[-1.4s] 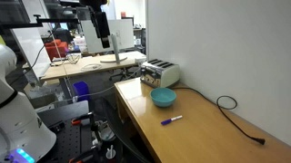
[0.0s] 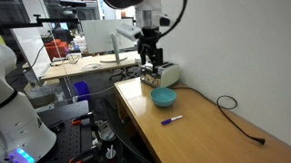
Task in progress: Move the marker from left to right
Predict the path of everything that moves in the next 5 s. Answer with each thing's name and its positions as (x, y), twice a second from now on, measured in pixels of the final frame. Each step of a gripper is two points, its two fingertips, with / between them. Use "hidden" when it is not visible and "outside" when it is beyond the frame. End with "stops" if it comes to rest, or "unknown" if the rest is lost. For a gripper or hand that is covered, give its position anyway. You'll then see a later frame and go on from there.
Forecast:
white marker with purple cap: (172, 120) (172, 120) (172, 120) (172, 120) (172, 120) (172, 120) (174, 121) (180, 120) (191, 121) (198, 122) (202, 125)
gripper: (155, 72)/(145, 65) (182, 97)/(169, 88) (188, 107)/(176, 98) (186, 115)/(175, 106) (182, 121)/(172, 112) (180, 121)/(176, 117) (179, 120)/(178, 118) (188, 117)/(186, 116) (202, 115)/(200, 114) (205, 120)/(202, 119) (204, 121)/(202, 120)

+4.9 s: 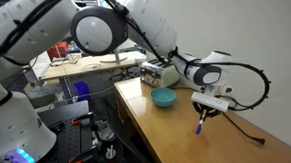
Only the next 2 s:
white marker with purple cap: (201, 124) (204, 129) stops
gripper: (204, 120)/(202, 119) (208, 122)/(204, 121) (217, 113)/(202, 109) (211, 90)/(195, 83) (199, 81)/(184, 74)

